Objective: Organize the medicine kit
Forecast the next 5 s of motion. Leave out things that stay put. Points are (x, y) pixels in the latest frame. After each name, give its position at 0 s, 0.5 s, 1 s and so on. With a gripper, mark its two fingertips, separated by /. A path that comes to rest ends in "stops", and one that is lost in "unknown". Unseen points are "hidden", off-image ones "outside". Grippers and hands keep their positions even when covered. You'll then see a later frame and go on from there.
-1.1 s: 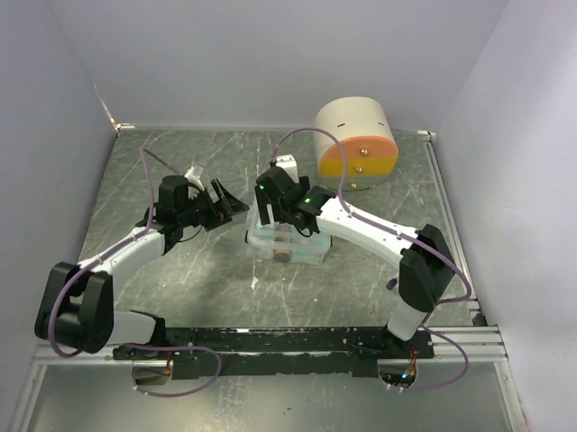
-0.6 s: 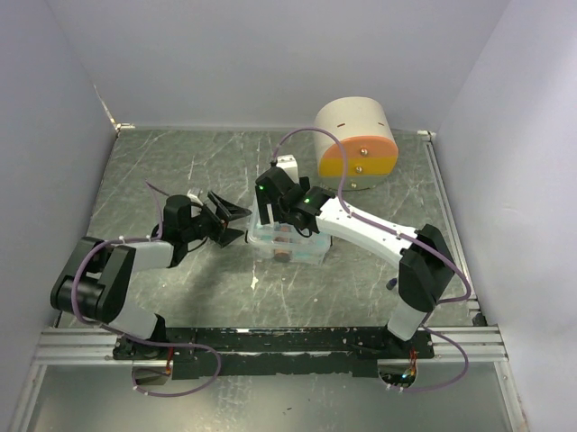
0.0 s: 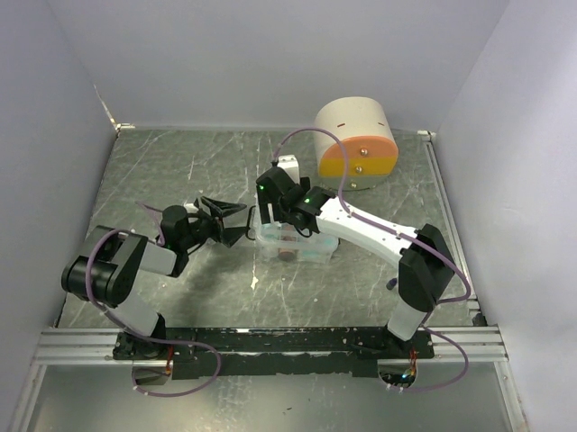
robot's left gripper: (249, 228)/(247, 207) (252, 218)/(252, 200) (255, 219)/(259, 206) (256, 219)/(262, 211) (257, 228)/(266, 222) (255, 229)/(264, 225) (258, 227)/(263, 226) (255, 227)/(263, 225) (242, 215)/(263, 214) (225, 209)/(251, 207) (226, 202)/(251, 201)
robot's right gripper: (268, 214)/(297, 209) (267, 213)/(296, 209) (268, 212)/(295, 209) (271, 211)/(296, 209) (273, 210)/(296, 209) (274, 210)/(296, 209) (273, 210)/(295, 209) (274, 209)/(296, 208) (312, 196)/(338, 201) (329, 216)/(354, 221) (323, 215)/(336, 218)

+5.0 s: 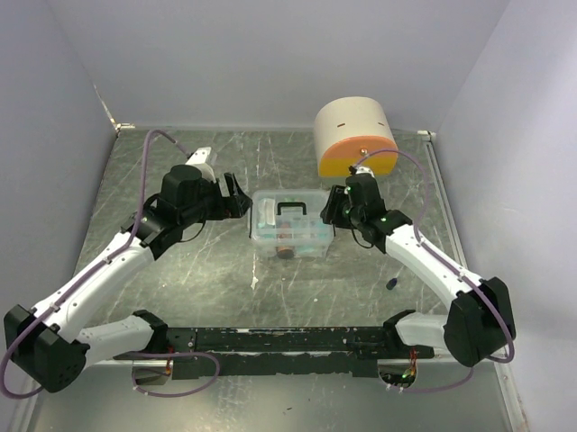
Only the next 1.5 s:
robot's left gripper: (225, 202)/(251, 201) (209, 197)/(236, 195) (154, 183)/(186, 183) (117, 194)/(154, 193)
robot's right gripper: (322, 215)/(335, 217) (310, 215)/(329, 217) (361, 200)/(395, 210) (426, 200)/(461, 219)

